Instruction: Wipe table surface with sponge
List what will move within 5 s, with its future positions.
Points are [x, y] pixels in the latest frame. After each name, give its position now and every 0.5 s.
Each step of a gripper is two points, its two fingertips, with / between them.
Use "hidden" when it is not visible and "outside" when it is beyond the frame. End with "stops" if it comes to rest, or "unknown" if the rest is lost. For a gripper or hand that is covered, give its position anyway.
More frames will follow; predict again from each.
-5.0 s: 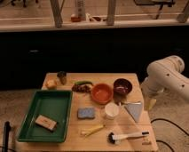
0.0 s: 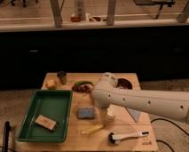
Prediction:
blue sponge: [86, 114] [86, 114] [86, 114] [86, 114] [86, 114] [86, 114] [86, 114] [87, 114] [88, 114] [89, 115] [90, 115]
robot's right gripper: [102, 119]/[98, 98] [100, 118]/[96, 98] [99, 118]/[96, 98] [98, 119]/[96, 100] [97, 118]/[94, 99] [93, 119]/[90, 99] [90, 122]/[87, 103] [89, 123]/[86, 105] [88, 121]/[86, 109] [88, 115]/[88, 114] [91, 115]/[91, 114]

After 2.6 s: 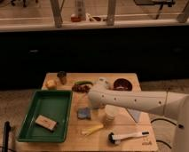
blue sponge: [86, 114] [86, 114] [87, 114] [88, 114] [89, 115] [91, 115] [94, 115] [93, 115] [87, 114] [84, 116] [88, 116]
robot's right gripper: [93, 119]/[90, 100] [90, 122]/[87, 103] [89, 123]/[86, 105] [88, 119]/[87, 110] [89, 115]/[89, 114] [92, 115]/[92, 113] [95, 115]/[94, 114] [96, 115]/[96, 114] [88, 113]/[88, 112] [84, 117]/[83, 115] [91, 118]/[91, 117]

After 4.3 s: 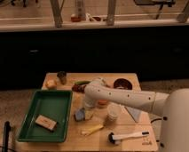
blue sponge: [83, 114] [86, 119] [90, 113] [85, 114] [81, 116] [88, 114] [84, 110] [84, 116] [86, 118] [88, 113] [84, 115]
robot's right gripper: [84, 114]/[84, 113] [87, 119]/[87, 118] [92, 113]/[92, 112] [85, 109]/[85, 108] [82, 116]/[82, 115] [90, 115]/[90, 114] [86, 110]/[86, 109] [82, 115]/[82, 114] [89, 119]/[88, 118] [90, 111]/[90, 110] [84, 114]/[83, 113]

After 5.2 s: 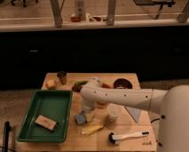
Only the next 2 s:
blue sponge: [83, 117] [93, 115] [89, 112] [86, 111] [86, 111]
robot's right gripper: [85, 116]/[84, 115] [94, 114]/[94, 113] [89, 111]/[88, 110] [87, 111]/[87, 110] [87, 111]/[86, 110]

